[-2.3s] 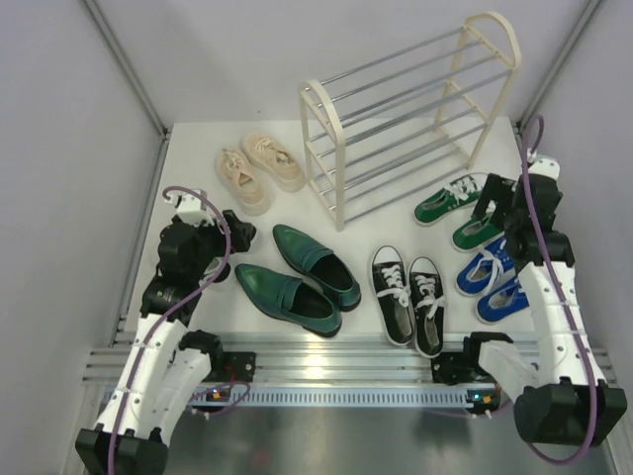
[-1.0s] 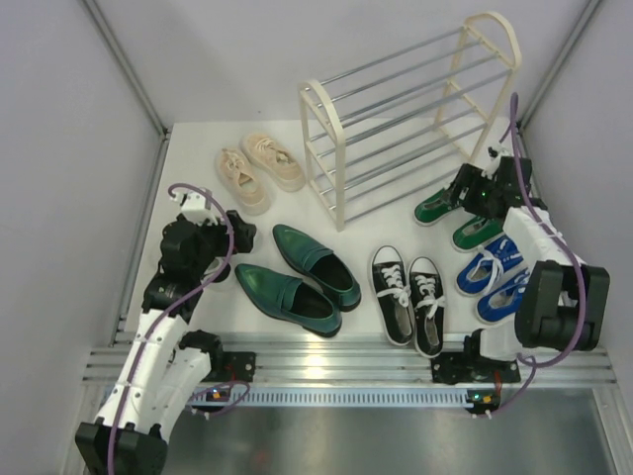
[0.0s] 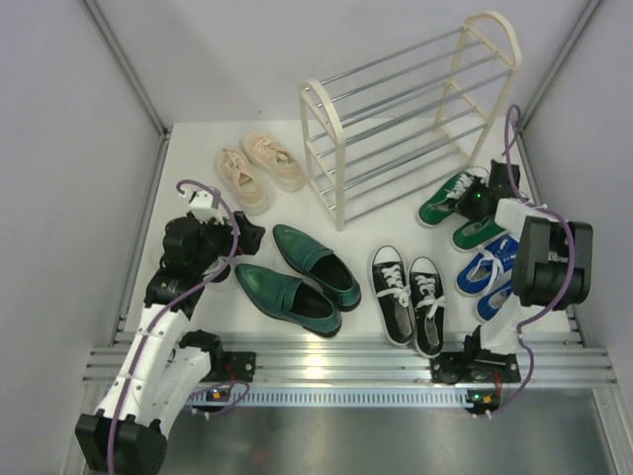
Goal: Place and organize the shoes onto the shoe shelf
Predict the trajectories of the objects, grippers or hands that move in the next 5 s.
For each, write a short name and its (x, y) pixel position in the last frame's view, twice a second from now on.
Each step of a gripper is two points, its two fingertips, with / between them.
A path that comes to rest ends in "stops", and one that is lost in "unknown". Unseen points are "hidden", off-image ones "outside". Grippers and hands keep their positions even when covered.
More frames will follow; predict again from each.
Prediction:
green canvas sneaker: (452, 197) (453, 196) (441, 214) (414, 252) (394, 270) (382, 264) (368, 254) (368, 253) (368, 254) (390, 251) (406, 248)
robot's left gripper: (232, 227)/(262, 228) (256, 236)/(277, 234) (313, 267)/(331, 273) (366, 263)/(389, 276) (377, 256)/(392, 264) (355, 259)/(362, 260) (350, 247)/(356, 246) (352, 248)/(357, 247) (351, 248)/(357, 246) (342, 248)/(356, 245) (302, 240)/(326, 243)
robot's right gripper: (452, 207)/(453, 208) (464, 204)/(465, 204) (452, 235)/(453, 234) (427, 268)/(427, 267) (414, 281)/(414, 280) (420, 296)/(424, 256) (413, 313)/(407, 285) (411, 303)/(407, 275) (403, 292)/(401, 276) (407, 286)/(406, 285) (426, 280)/(426, 279)

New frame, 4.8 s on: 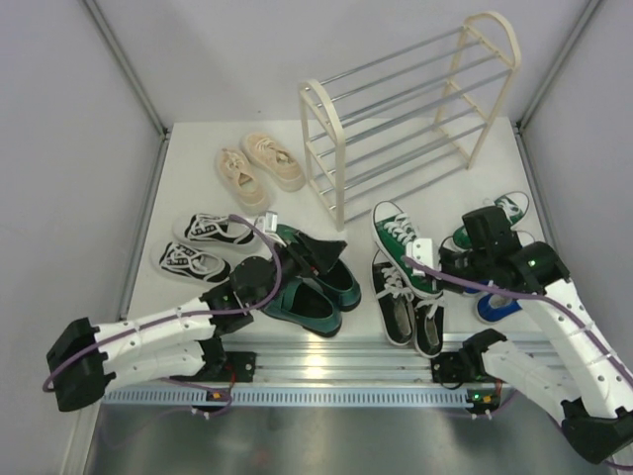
green canvas sneaker: (407, 249) (405, 246) (387, 208) (369, 193) (354, 191) (353, 189) stops
green canvas sneaker: (491, 222) (491, 222) (491, 222) (491, 222) (491, 222) (491, 222) (491, 222) (491, 222) (491, 222) (489, 214) (485, 199)
robot's left gripper: (324, 244)/(344, 242) (270, 240)/(298, 247) (248, 247)/(281, 257) (238, 248)/(272, 259) (236, 251)/(270, 264) (235, 252)/(268, 264) (235, 252)/(268, 265) (236, 252)/(269, 264) (230, 252)/(263, 263) (231, 252)/(263, 263) (242, 255)/(274, 268)
robot's right gripper: (420, 281)/(420, 279) (422, 273)/(422, 272) (400, 236)/(400, 235) (378, 218)/(378, 217) (365, 216)/(365, 215) (361, 214)/(361, 209) (369, 214)/(374, 188) (453, 206)/(481, 197) (479, 218)/(498, 229) (484, 221)/(498, 231) (490, 223)/(491, 224)

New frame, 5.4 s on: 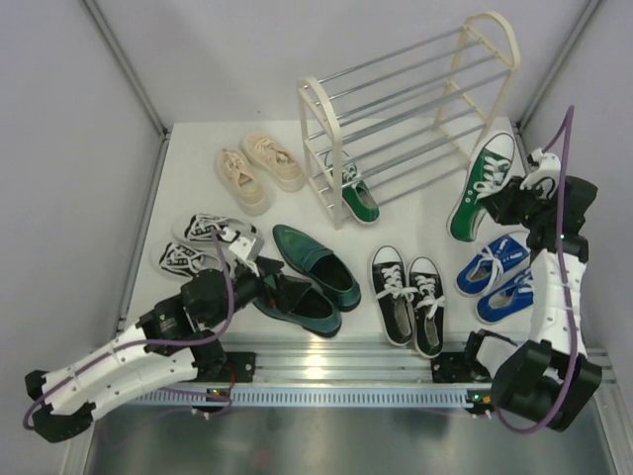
green canvas sneaker: (482, 186) (418, 244) (393, 274) (382, 276) (370, 278) (367, 276) (377, 276) (381, 272) (396, 263) (422, 247) (428, 221)
robot's left gripper: (284, 263)/(310, 281) (332, 260)/(352, 276) (351, 254)/(372, 264) (359, 251)/(368, 253) (336, 255)/(343, 256) (333, 257)/(339, 257) (342, 255)/(348, 255) (345, 254)/(351, 254) (327, 236)/(343, 235) (258, 233)/(289, 240) (233, 247)/(266, 254)
robot's right gripper: (484, 199)/(485, 199) (427, 253)/(427, 251) (405, 278)/(405, 277) (404, 281)/(404, 279) (407, 298)/(409, 267) (402, 291)/(404, 268) (400, 289)/(402, 269) (401, 277)/(401, 276) (418, 254)/(418, 253) (443, 243)/(444, 243) (458, 217)/(459, 217)

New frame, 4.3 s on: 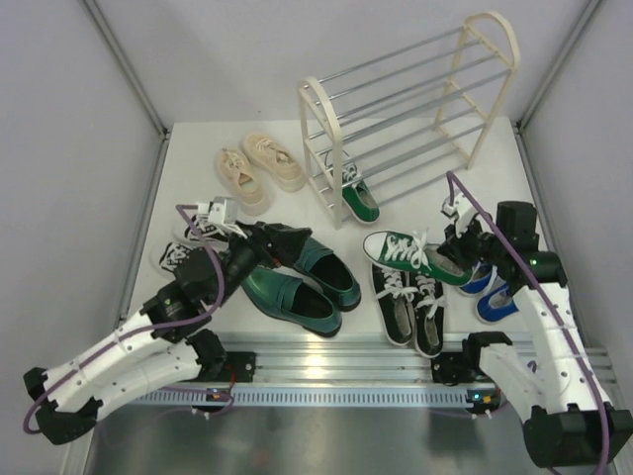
green canvas sneaker: (417, 257) (432, 227) (419, 210) (405, 192) (394, 174) (386, 173) (377, 171) stops
robot's left gripper: (282, 224)/(309, 229) (233, 243)/(265, 251) (236, 252)/(269, 260) (233, 252)/(266, 260) (234, 253)/(266, 260) (234, 253)/(266, 261) (235, 253)/(267, 262) (235, 253)/(268, 262) (236, 254)/(268, 263) (240, 255)/(272, 262) (263, 267)/(295, 261)
robot's right gripper: (439, 248)/(440, 247) (455, 222)/(456, 222) (454, 201)/(455, 201) (422, 190)/(423, 190) (410, 176)/(411, 176) (399, 178)/(400, 178) (393, 173)/(394, 174) (390, 175)/(392, 176) (388, 173)/(395, 173) (387, 185)/(413, 173) (407, 271)/(419, 238)

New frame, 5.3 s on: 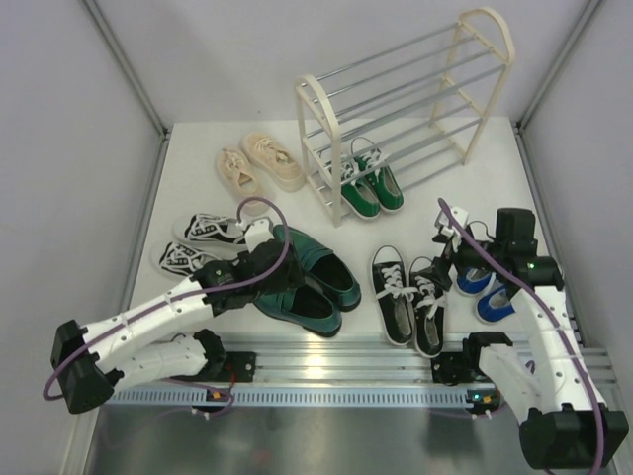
dark green leather loafer: (290, 300) (290, 300) (289, 298) (284, 291) (286, 280) (313, 274) (332, 270) (352, 264) (378, 253) (403, 243) (440, 229)
robot's left gripper: (274, 279)/(302, 273) (280, 288)/(304, 287) (285, 287)/(300, 288) (283, 282)/(283, 282) (291, 274)/(291, 274) (316, 265)/(316, 265) (345, 260)/(345, 260) (352, 258)/(352, 258) (344, 254)/(360, 256) (322, 238)/(351, 242) (273, 250)/(302, 255)
robot's right gripper: (419, 271)/(433, 240) (421, 272)/(436, 241) (420, 274)/(435, 242) (419, 276)/(433, 243) (420, 295)/(418, 254) (406, 311)/(388, 268) (399, 313)/(380, 277) (396, 293)/(391, 281) (399, 287)/(398, 286) (440, 288)/(440, 286) (466, 281)/(467, 280)

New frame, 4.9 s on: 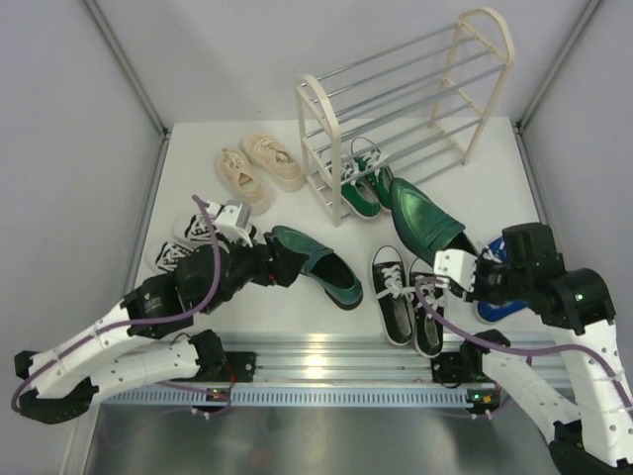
dark green leather loafer: (437, 230) (458, 226) (441, 186) (432, 169) (411, 158) (415, 145) (412, 149) (413, 156) stops
robot's left gripper: (278, 248)/(308, 254) (264, 258)/(293, 264) (264, 261)/(292, 267) (265, 262)/(293, 267) (266, 263)/(293, 267) (266, 264)/(294, 268) (266, 264)/(294, 268) (266, 264)/(294, 268) (267, 265)/(294, 269) (269, 267)/(296, 271) (271, 268)/(299, 272)
robot's right gripper: (464, 282)/(465, 281) (475, 258)/(476, 257) (466, 214)/(467, 213) (449, 195)/(449, 194) (424, 186)/(424, 185) (424, 177)/(424, 176) (422, 182)/(423, 178) (426, 174)/(434, 157) (450, 162)/(466, 152) (445, 141)/(457, 151) (448, 116)/(458, 131)

